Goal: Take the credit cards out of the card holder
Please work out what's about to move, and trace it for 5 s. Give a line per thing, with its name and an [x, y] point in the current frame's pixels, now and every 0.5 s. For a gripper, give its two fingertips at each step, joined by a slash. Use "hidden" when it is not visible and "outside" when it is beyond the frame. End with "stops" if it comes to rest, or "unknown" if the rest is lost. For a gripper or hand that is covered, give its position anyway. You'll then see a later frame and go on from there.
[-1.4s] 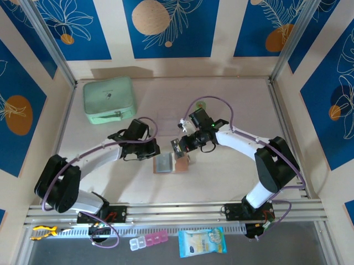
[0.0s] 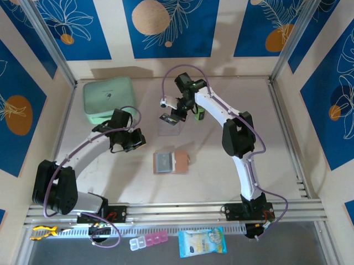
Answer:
black credit card: [169, 119] [170, 124] [170, 128] [171, 131] stops
robot's left gripper: [143, 143]/[144, 142] [142, 142]/[143, 142] [142, 143]/[142, 143] [141, 143]/[142, 143] [145, 143]/[145, 142] [154, 145]/[154, 145] [156, 158]/[156, 158] [155, 163]/[155, 162] stops
robot's right gripper: [176, 116]/[176, 116] [177, 123]/[177, 123] [178, 127]/[178, 126] [179, 122]/[179, 119] [176, 117]/[176, 117] [177, 121]/[177, 121] [174, 144]/[175, 144] [172, 152]/[172, 152] [168, 155]/[169, 155] [167, 157]/[171, 158] [171, 157]/[174, 158]

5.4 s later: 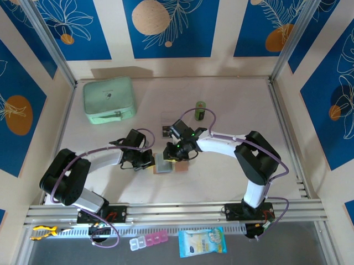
robot's left gripper: [154, 164]/[154, 164] [153, 164]/[154, 164] [152, 164]/[152, 164] [155, 157]/[158, 156] [162, 161]/[165, 159] [166, 157]/[169, 156] [174, 157]/[180, 155] [177, 157]/[184, 154] [168, 156]/[174, 154] [158, 159]/[160, 158] [159, 159]/[159, 159]
robot's right gripper: [167, 154]/[171, 155] [167, 158]/[171, 159] [171, 157]/[175, 158] [172, 158]/[175, 159] [172, 158]/[176, 159] [176, 154]/[179, 155] [186, 149]/[190, 151] [189, 149]/[193, 150] [180, 150]/[183, 151] [172, 152]/[175, 153] [170, 156]/[173, 156]

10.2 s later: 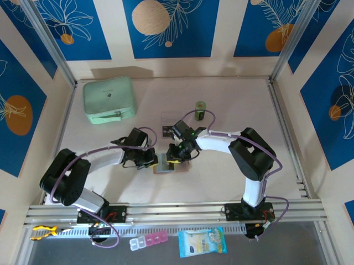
black credit card: [169, 162] [169, 162] [169, 162] [169, 162] [168, 162] [168, 161] [172, 156] [176, 150] [178, 132] [175, 127] [172, 125]
robot's left gripper: [156, 162]/[157, 162] [161, 157]/[161, 157] [162, 161]/[162, 161] [161, 162]/[161, 162] [161, 162]/[161, 162] [161, 162]/[161, 162] [161, 162]/[161, 162] [161, 160]/[161, 160] [157, 156]/[158, 156] [152, 154]/[153, 153] [150, 154]/[151, 154]
robot's right gripper: [171, 156]/[175, 157] [173, 151]/[177, 152] [174, 155]/[178, 155] [173, 157]/[176, 158] [173, 157]/[175, 158] [173, 156]/[174, 157] [180, 153]/[180, 153] [183, 144]/[183, 144] [186, 127]/[186, 127] [181, 122]/[181, 121] [180, 120]/[180, 119]

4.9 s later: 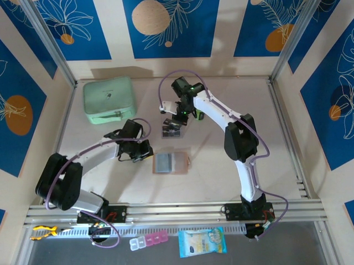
black credit card: [173, 124] [172, 130] stops
robot's left gripper: [150, 154]/[151, 154] [152, 154]/[153, 154] [154, 154]/[154, 154] [154, 163]/[154, 163] stops
robot's right gripper: [179, 119]/[179, 119] [180, 122]/[180, 119] [178, 121]/[179, 119] [174, 133]/[175, 133] [171, 145]/[173, 145] [165, 152]/[170, 153] [165, 156]/[170, 157] [166, 159]/[171, 160] stops

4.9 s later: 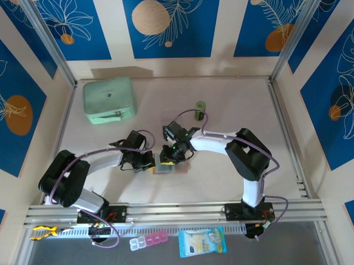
robot's left gripper: [154, 165]/[154, 165] [153, 166]/[154, 165] [152, 164]/[153, 164] [156, 160]/[158, 158] [160, 163]/[164, 161] [164, 161]/[167, 159] [169, 155]/[173, 154] [176, 155]/[182, 153] [177, 155]/[183, 153] [167, 153]/[171, 151] [157, 156]/[159, 156]
robot's right gripper: [164, 158]/[168, 159] [168, 159]/[172, 159] [169, 160]/[173, 160] [171, 160]/[174, 161] [172, 160]/[175, 161] [172, 159]/[175, 160] [178, 152]/[181, 153] [188, 147]/[191, 148] [188, 147]/[192, 149] [179, 151]/[182, 152] [173, 155]/[176, 156]

